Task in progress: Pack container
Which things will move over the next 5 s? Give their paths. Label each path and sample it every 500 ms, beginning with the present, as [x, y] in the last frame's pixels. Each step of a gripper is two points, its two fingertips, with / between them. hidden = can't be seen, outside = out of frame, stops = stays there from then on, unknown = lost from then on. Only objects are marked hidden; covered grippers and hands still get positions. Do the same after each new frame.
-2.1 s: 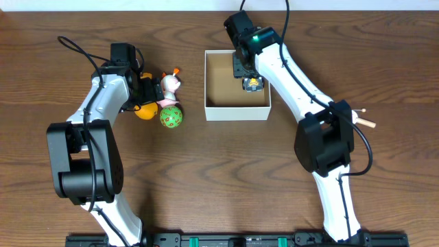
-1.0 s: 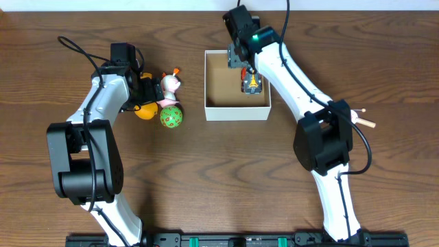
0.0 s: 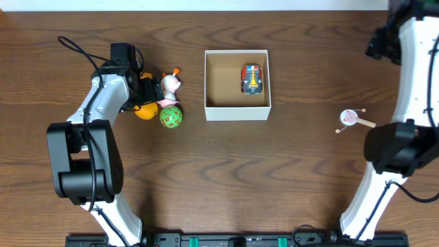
robot's right gripper: [383, 59]/[418, 70] [368, 95]/[400, 107] [354, 95]/[385, 103] [350, 98]/[380, 106] [345, 103]/[377, 106] [357, 97]/[389, 82] [358, 127]/[381, 111] [363, 131]/[382, 117] [364, 127]/[381, 112] [359, 134]/[372, 121] [366, 125]/[366, 125]

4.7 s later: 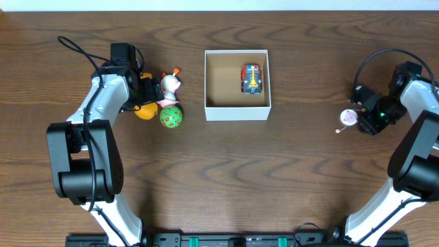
white rattle drum with wooden handle: [353, 119] [350, 110] [315, 91] [266, 67] [237, 75] [242, 83] [245, 86] hidden hidden hidden hidden
robot's right gripper: [361, 130]/[371, 122] [363, 125]/[363, 124] [328, 77]/[328, 77] [267, 51]/[268, 50] [252, 80]/[252, 79] [257, 88]/[257, 87] [261, 91]/[261, 91] [259, 96]/[262, 82] [264, 37]/[283, 16] [352, 34]/[377, 30] [365, 60]/[399, 63]

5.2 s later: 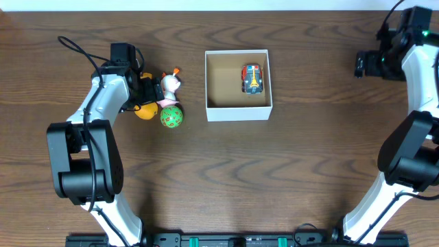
robot's right gripper: [355, 71]/[389, 75] [340, 95]/[371, 99] stops

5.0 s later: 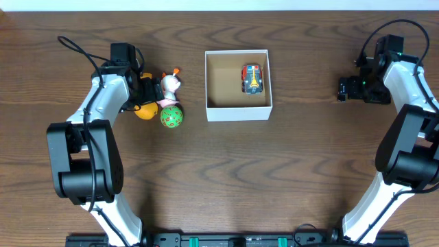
yellow rubber animal: [143, 96] [143, 96] [143, 95] [143, 95] [143, 95] [143, 95] [143, 95] [143, 95] [143, 95] [141, 90] [133, 70]
robot's left gripper: [130, 104]/[158, 95] [130, 100]/[158, 92] [112, 96]/[141, 85] [98, 56]/[129, 44] [114, 41]/[144, 29] [121, 40]/[149, 28] [125, 66]/[153, 55] [139, 80]/[169, 71] [130, 89]/[159, 79] [142, 98]/[148, 96] [134, 82]/[135, 82]

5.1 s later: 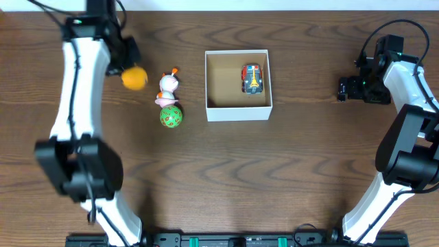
yellow rubber animal: [131, 64] [160, 32] [198, 37] [220, 52] [220, 71] [219, 77] [220, 79] [221, 81] stops
robot's left gripper: [127, 63]/[128, 63] [165, 32]/[166, 32] [208, 31]/[208, 31] [223, 55]/[223, 55] [220, 72]/[221, 72] [212, 77]/[222, 77] [209, 76]/[222, 76] [184, 39]/[198, 36] [157, 69]/[172, 66] [145, 94]/[166, 89] [142, 88]/[163, 83]

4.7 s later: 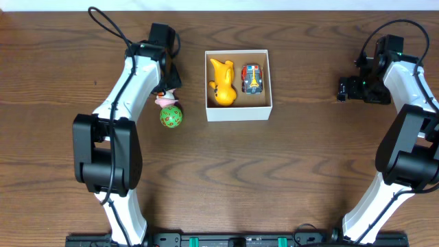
pink and white animal figure: [167, 89] [170, 89] [175, 90] [179, 91] [177, 68] [194, 31] [228, 38] [241, 52] [240, 62] [242, 72] [240, 75]
robot's left gripper: [148, 89]/[169, 83] [149, 91]/[169, 88] [158, 92]/[175, 90] [175, 93]/[179, 93] [170, 69]/[170, 69] [194, 32]/[195, 32] [228, 37]/[228, 37] [238, 54]/[239, 54] [236, 62]/[236, 62] [239, 73]/[240, 73] [227, 78]/[245, 74]

